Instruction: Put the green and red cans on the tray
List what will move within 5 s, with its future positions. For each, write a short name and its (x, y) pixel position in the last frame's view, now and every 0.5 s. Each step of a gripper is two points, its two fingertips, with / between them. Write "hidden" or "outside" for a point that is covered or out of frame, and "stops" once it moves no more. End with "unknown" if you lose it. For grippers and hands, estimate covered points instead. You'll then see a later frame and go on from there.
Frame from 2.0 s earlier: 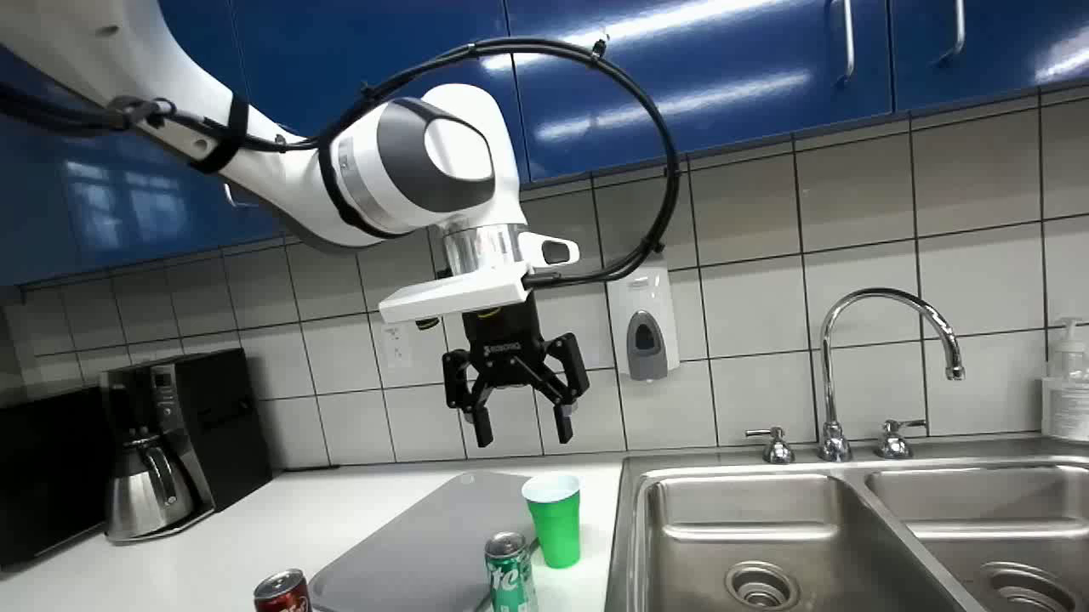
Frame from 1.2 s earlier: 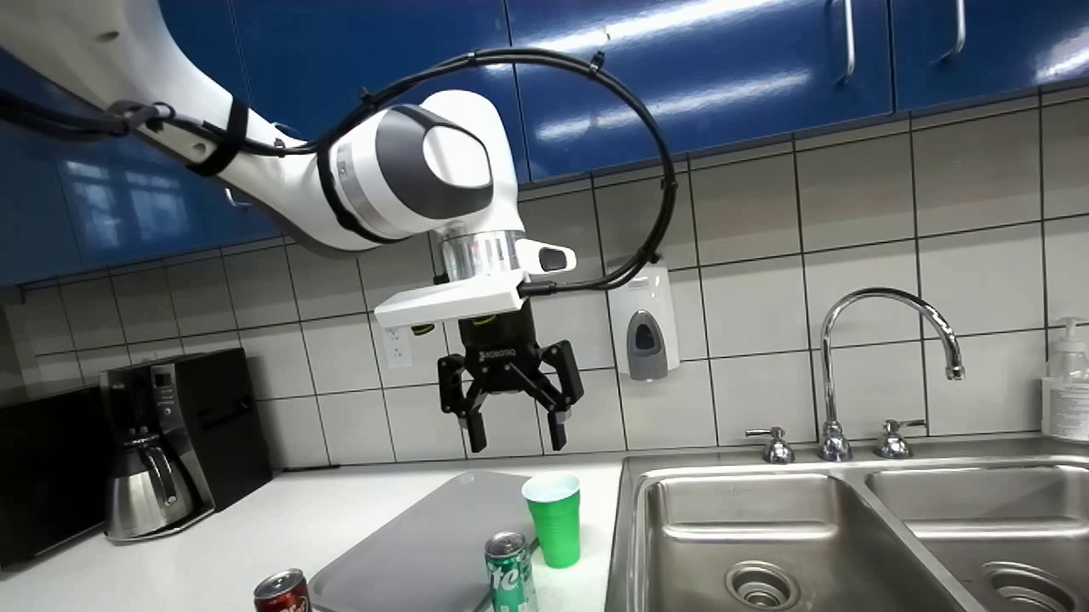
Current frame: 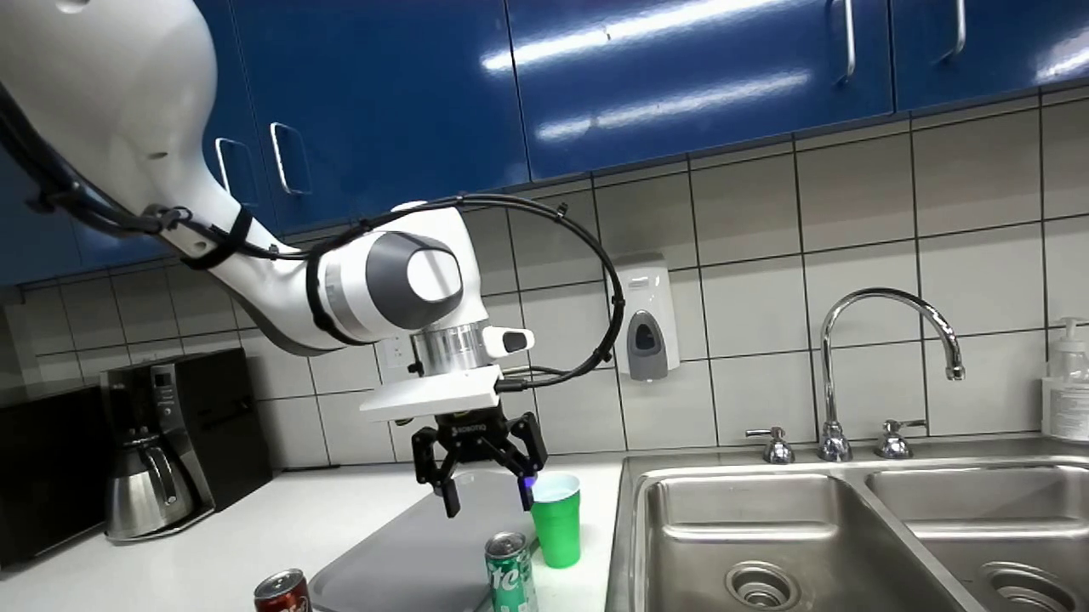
green soda can: (511, 581) (511, 581) (511, 581) (511, 581) (511, 581) (511, 581) (511, 581) (509, 581) (506, 580) (502, 571) (495, 555)
gripper: (528, 506)/(458, 515) (535, 529)/(467, 539) (537, 548)/(470, 559) (544, 554)/(480, 566) (543, 560)/(481, 572) (545, 563)/(483, 574) (545, 562)/(483, 573) (543, 562)/(481, 573) (536, 566)/(482, 576) (528, 573)/(485, 580) (526, 551)/(485, 559)

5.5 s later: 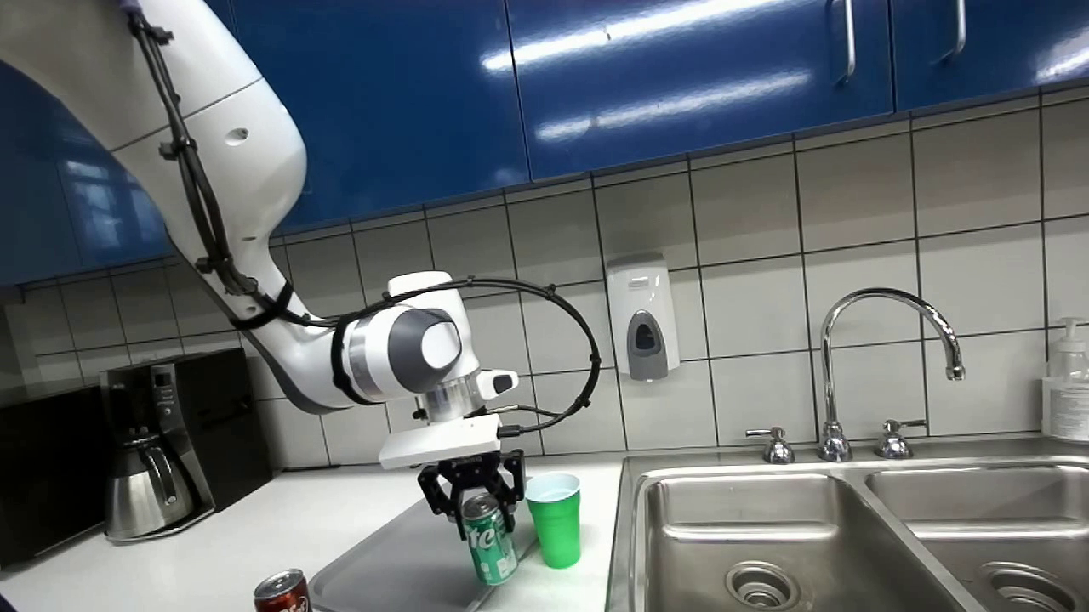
green soda can: (488, 539) (476, 546) (463, 554) (451, 561) stops
gripper: (510, 529)/(469, 537) (482, 527)/(441, 535) (473, 535)/(432, 543) (472, 551)/(432, 559) (479, 537)/(421, 550) (477, 520)/(420, 533) (462, 495)/(405, 510) (435, 486)/(379, 504) (398, 485)/(340, 503) (364, 481)/(304, 498) (324, 491)/(260, 509)

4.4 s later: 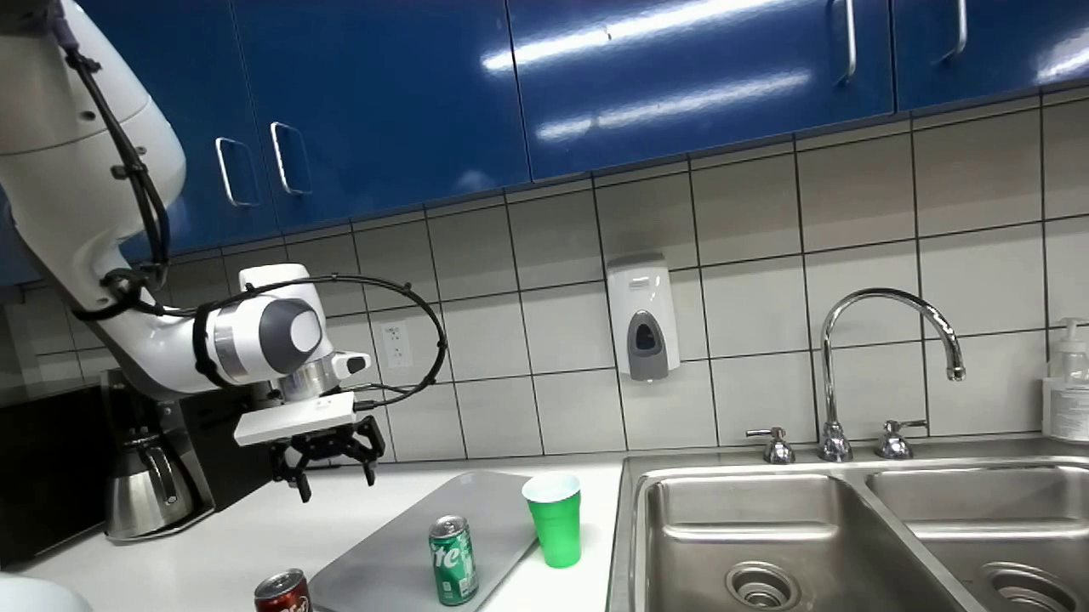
gripper: (370, 482)/(310, 499) (333, 487)/(270, 505) (302, 506)/(236, 524) (301, 529)/(233, 548) (308, 554)/(238, 573) (324, 561)/(253, 581) (321, 573)/(248, 593) (317, 587)/(243, 606) (318, 586)/(244, 605) (318, 598)/outside outside

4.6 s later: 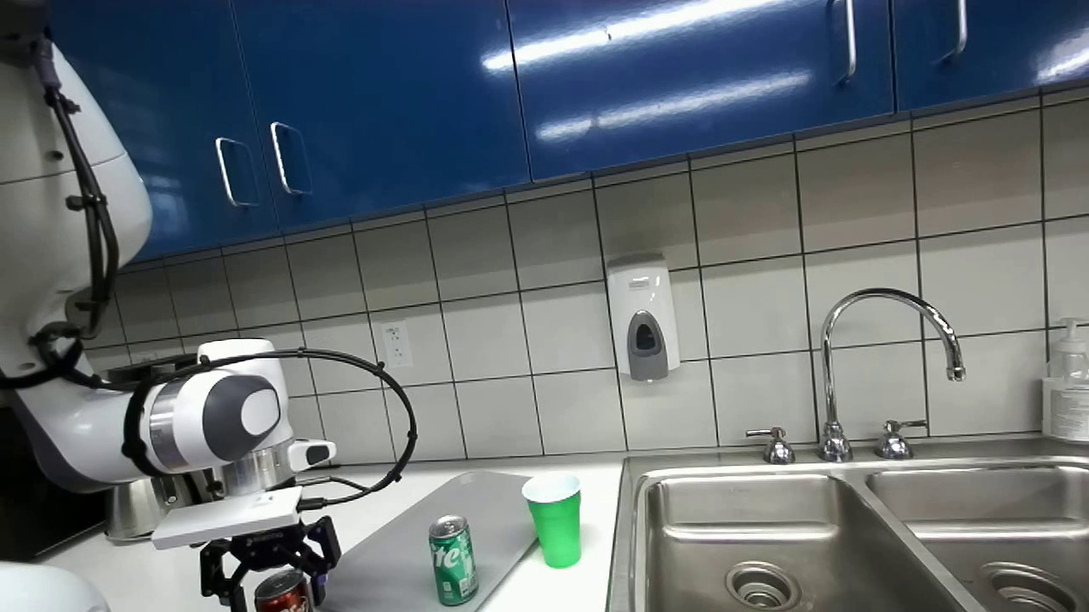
red soda can: (286, 609) (285, 605) (284, 601) (290, 579) (304, 553) (318, 548) (331, 552) (345, 556) stops
gripper: (318, 600)/outside outside (310, 604)/outside (314, 572)/(268, 584) (325, 542)/(282, 553) (350, 535)/(310, 544) (361, 543)/(322, 552) (367, 551)/(329, 560) (372, 548)/(330, 557) (381, 535)/(324, 547) (382, 515)/(327, 527)

